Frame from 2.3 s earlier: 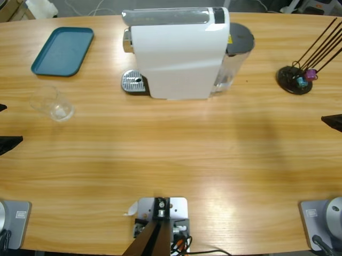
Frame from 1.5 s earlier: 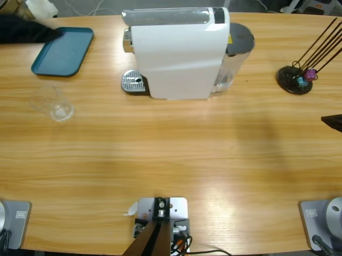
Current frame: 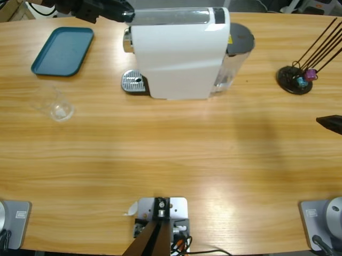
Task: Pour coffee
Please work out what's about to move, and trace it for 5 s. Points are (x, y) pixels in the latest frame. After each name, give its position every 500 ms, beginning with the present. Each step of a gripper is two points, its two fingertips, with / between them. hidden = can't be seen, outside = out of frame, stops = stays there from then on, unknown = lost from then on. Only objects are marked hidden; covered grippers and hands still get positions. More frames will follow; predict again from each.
silver coffee machine lever: (166, 17) (166, 16) (189, 10) (204, 5) stops
robot's left gripper: (122, 9)/(122, 9) (118, 6)/(118, 6) outside (78, 18)/(108, 46) (33, 90)/(55, 124) (12, 86)/(35, 115) (12, 91)/(35, 118) (7, 90)/(31, 115) (5, 92)/(28, 117) (5, 95)/(28, 119) (5, 99)/(28, 124)
robot's right gripper: (333, 120)/outside (333, 120)/outside (333, 120)/outside outside (303, 83)/(324, 84) (304, 81)/(322, 83) (310, 80)/(318, 81) (306, 83)/(314, 84) (309, 81)/(314, 82) (311, 82)/(311, 82) (322, 75)/(322, 75)

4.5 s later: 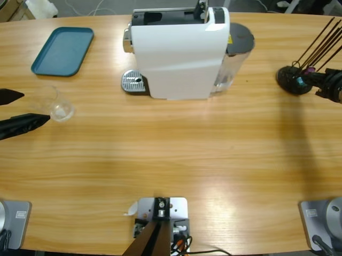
purple coffee capsule: (309, 73) hidden hidden hidden hidden hidden hidden (149, 2) (150, 9) (150, 13) hidden
robot's left gripper: (5, 95)/(28, 119) (5, 99)/(28, 124) (6, 101)/(29, 125) (2, 102)/(25, 127) (1, 102)/(24, 128) outside/(18, 131) stops
robot's right gripper: (311, 82)/(311, 82) (322, 75)/(322, 75) outside outside outside (199, 5)/(199, 5) (149, 9)/(149, 9) (164, 1)/(164, 1) (161, 10)/(161, 10) (160, 24)/(164, 8) (163, 15)/(164, 13)

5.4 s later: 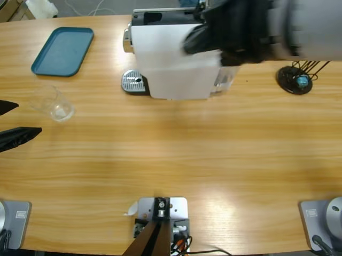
silver coffee machine lever: (204, 5) (204, 5) (203, 5) (199, 5) (186, 7) (171, 12) (168, 15) (166, 17) stops
robot's left gripper: outside/(18, 133) outside/(15, 133) outside/(10, 132) outside/(6, 129) outside/(6, 130) outside/(6, 130) outside/(6, 130) outside/(8, 118) outside/(25, 96) (2, 95)/(36, 105) (18, 96)/(50, 107)
robot's right gripper: (194, 43)/(194, 43) outside outside outside outside (141, 2)/(141, 2) (143, 25)/(143, 25) outside (219, 6)/outside (222, 18)/outside (210, 33)/(259, 5)

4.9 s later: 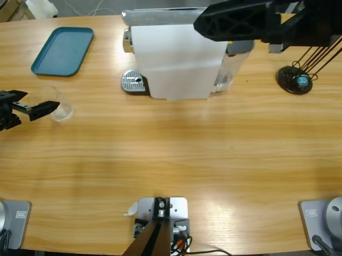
clear glass cup: (52, 103) (53, 103) (53, 103) (68, 90) (93, 69) (118, 62) (126, 68) stops
robot's left gripper: (16, 95)/(48, 106) (23, 97)/(53, 105) (39, 100)/(47, 103) (58, 89)/(58, 89) (87, 66)/(87, 66) (114, 58)/(114, 58) (123, 62)/(123, 62) (120, 49)/(133, 75) (108, 43)/(122, 70) (41, 71)/(62, 99) (29, 93)/(50, 122)
robot's right gripper: (213, 24)/outside (209, 41)/(257, 14) (206, 46)/(253, 20) (209, 47)/(255, 22) (256, 38)/(301, 8) (304, 72)/(339, 37) (297, 77)/(332, 43) (297, 73)/(333, 41) (297, 72)/(333, 39) outside outside

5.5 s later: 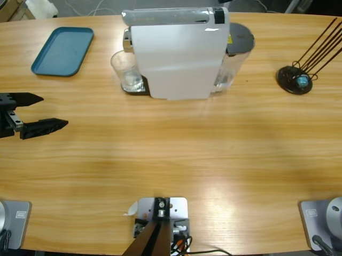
robot's left gripper: (29, 99)/(51, 124) (28, 99)/(51, 124) (28, 99)/(51, 123) (27, 98)/(51, 122) (22, 97)/(46, 122) (19, 84)/(43, 109) (26, 63)/(52, 86) (36, 80)/(58, 107) (33, 85)/(55, 115) (29, 84)/(51, 113) (30, 83)/(52, 113)
robot's right gripper: outside (222, 3)/(222, 3) (224, 4)/(224, 4) (223, 7)/(223, 7) (208, 21)/(240, 3) (277, 50)/(314, 22) (251, 95)/(279, 66) (282, 105)/(309, 72) (280, 109)/(306, 75) (279, 111)/(305, 76) (273, 112)/(299, 77)

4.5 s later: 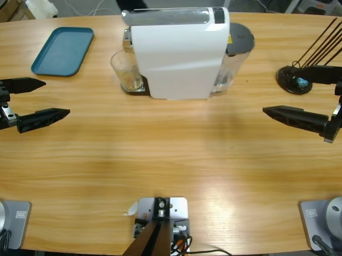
robot's left gripper: (29, 84)/(51, 113) (30, 83)/(52, 113) (19, 82)/(42, 112) (23, 76)/(45, 109) (21, 69)/(44, 102) (18, 56)/(44, 88) (23, 58)/(47, 90) (24, 59)/(48, 90) (31, 60)/(54, 90) (72, 49)/(92, 77) (104, 51)/(120, 76)
robot's right gripper: (279, 111)/(305, 76) (273, 112)/(299, 77) (274, 112)/(300, 77) (274, 113)/(299, 77) (274, 112)/(300, 77) (272, 113)/(298, 78) (274, 110)/(301, 75) (270, 111)/(297, 77) (270, 110)/(297, 77) (268, 111)/(295, 78) (263, 114)/(290, 82)

